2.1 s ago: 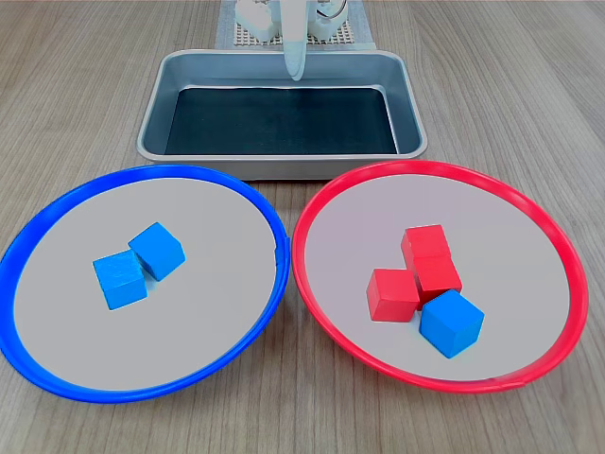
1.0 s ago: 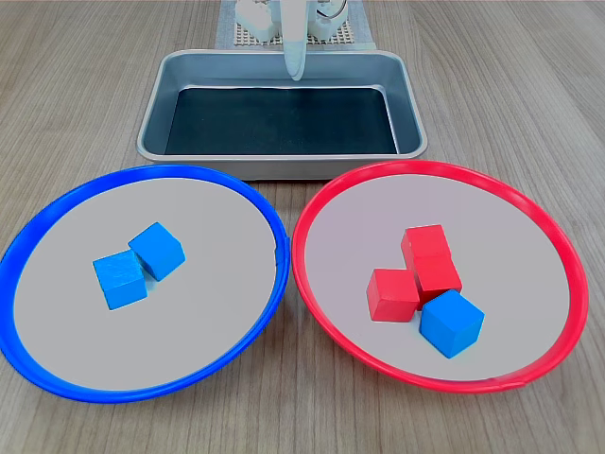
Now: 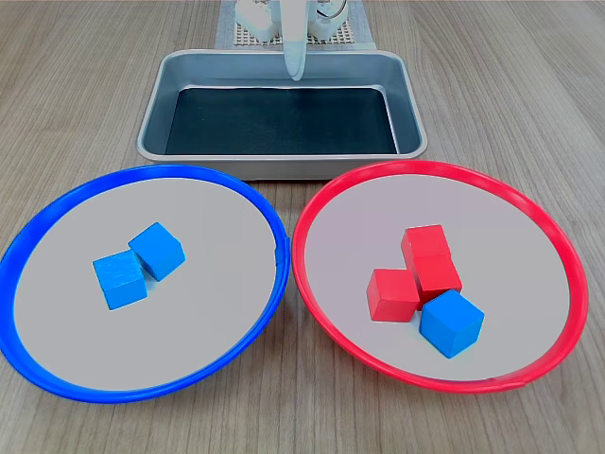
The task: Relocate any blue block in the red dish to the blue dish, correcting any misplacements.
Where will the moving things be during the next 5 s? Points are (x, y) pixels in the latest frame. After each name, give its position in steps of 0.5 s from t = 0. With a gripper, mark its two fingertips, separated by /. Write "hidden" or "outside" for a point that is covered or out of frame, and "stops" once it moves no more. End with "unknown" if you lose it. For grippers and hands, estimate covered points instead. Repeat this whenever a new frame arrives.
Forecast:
white robot gripper: (296, 78)/(297, 76) outside outside outside (343, 103)/(382, 102) (351, 153)/(413, 145) (387, 229)/(466, 214) (394, 276)/(476, 258) (399, 301)/(481, 275) (414, 314)/(497, 288) (408, 341)/(494, 314)

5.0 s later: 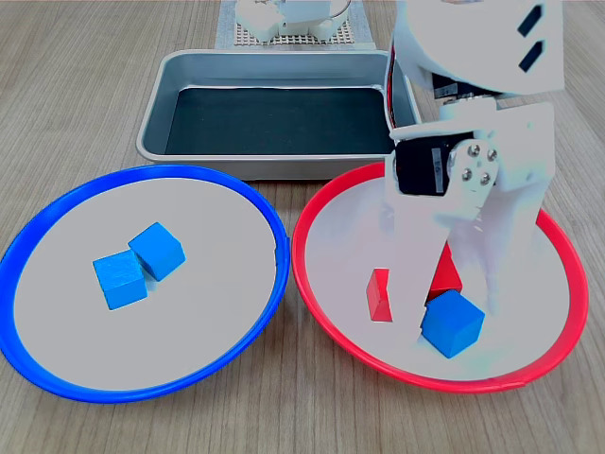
blue block: (452, 323) (454, 323) (483, 310) (485, 305) (555, 233) (428, 96) (179, 108) (137, 210) (149, 255) (144, 279) (136, 297)
white robot gripper: (408, 341)/(494, 314) (433, 343)/(495, 318) (452, 333)/(495, 317) (454, 328)/(496, 311) (523, 270)/(557, 244) (393, 126)/(431, 113) (129, 123)/(196, 123) (96, 228)/(157, 218) (109, 275)/(167, 253) outside outside

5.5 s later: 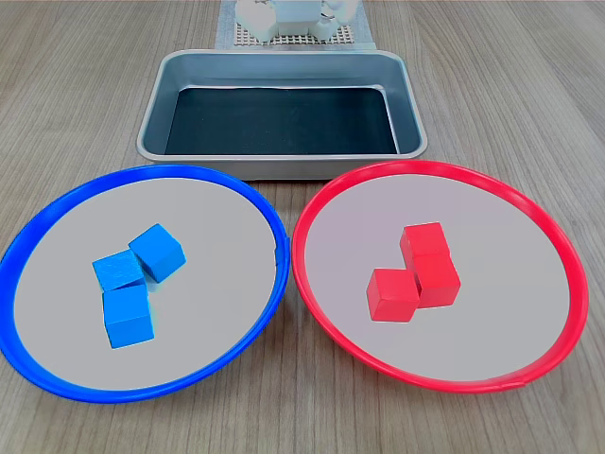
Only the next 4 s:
white robot gripper: outside outside outside (310, 74)/(310, 71) (308, 79)/(309, 76) (307, 84)/(308, 80) stops

